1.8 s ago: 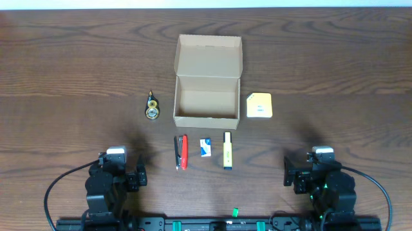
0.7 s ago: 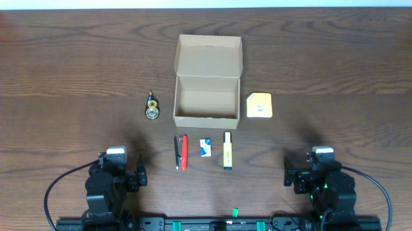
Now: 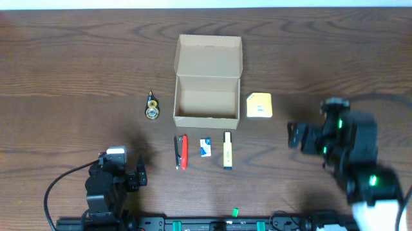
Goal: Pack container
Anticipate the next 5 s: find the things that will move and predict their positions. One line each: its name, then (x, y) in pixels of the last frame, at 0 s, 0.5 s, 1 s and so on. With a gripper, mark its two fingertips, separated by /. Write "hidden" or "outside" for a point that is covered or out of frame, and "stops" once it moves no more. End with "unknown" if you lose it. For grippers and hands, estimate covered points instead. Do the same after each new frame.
yellow sticky note pad: (259, 105) (259, 105) (259, 105) (259, 105) (259, 105) (259, 105) (259, 105) (259, 105) (263, 107) (268, 107) (249, 99)
robot's right gripper: (289, 124)/(323, 127) (283, 87)/(317, 92) (278, 88)/(310, 93) (276, 85)/(308, 90) (259, 97)/(289, 98) (254, 96)/(284, 96) (252, 102)/(281, 101) (246, 105)/(274, 102) (260, 106)/(268, 105) (264, 111)/(272, 110) (250, 95)/(259, 93)

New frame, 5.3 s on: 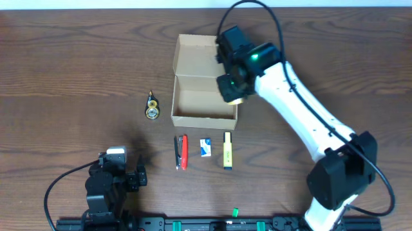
yellow sticky note pad: (234, 94) (225, 93) (223, 98) (222, 99) (221, 103) stops
robot's right gripper: (226, 92)/(237, 88) (218, 94)/(229, 90) (217, 97)/(228, 95) (213, 98)/(232, 94) (211, 99)/(234, 93) (207, 95)/(230, 89) (217, 89)/(239, 83) (241, 122)/(276, 112) (240, 159)/(272, 157) (231, 163)/(263, 169) (222, 152)/(252, 162)

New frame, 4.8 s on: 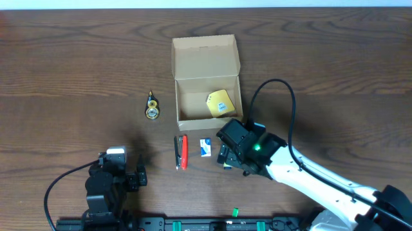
yellow highlighter: (227, 151) (227, 151) (227, 151) (227, 151) (237, 153) (238, 157) (241, 165) hidden hidden hidden hidden
robot's right gripper: (225, 154)/(256, 164) (222, 152)/(251, 162) (221, 152)/(248, 162) (221, 153)/(246, 161) (229, 158)/(239, 161) (233, 165)/(239, 167) (235, 171)/(242, 173) (229, 156)/(235, 157) (224, 115)/(232, 115) (223, 99)/(231, 99) (221, 102)/(228, 102)

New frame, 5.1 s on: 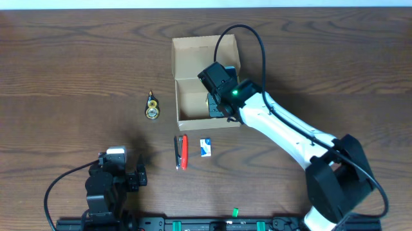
robot's right gripper: (221, 103)/(228, 103) (219, 102)/(229, 102) (216, 96)/(227, 95) (214, 118)/(249, 111) (204, 175)/(236, 167) (194, 157)/(227, 162) (198, 153)/(229, 162) (207, 137)/(235, 150) (205, 143)/(232, 154) (198, 148)/(225, 157) (201, 150)/(223, 158)

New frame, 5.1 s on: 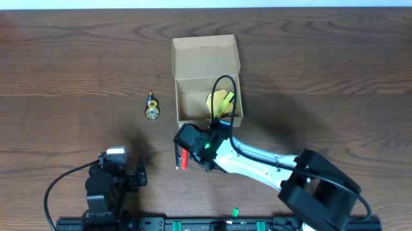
robot's right gripper: (201, 150)/(222, 157) (204, 151)/(219, 156) (202, 155)/(218, 159) (201, 150)/(218, 153) (202, 148)/(220, 150) (207, 151)/(216, 152) (204, 167)/(212, 167) (197, 152)/(206, 152) (211, 103)/(220, 104) (217, 100)/(225, 101) (212, 100)/(225, 100)

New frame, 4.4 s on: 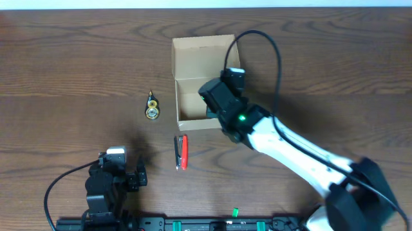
robot's right gripper: (218, 97)/(226, 98) (213, 100)/(225, 100) (211, 96)/(227, 96) (234, 98)/(274, 95) (286, 138)/(330, 138) (296, 148)/(331, 156) (296, 147)/(331, 157) (307, 148)/(344, 156) stops

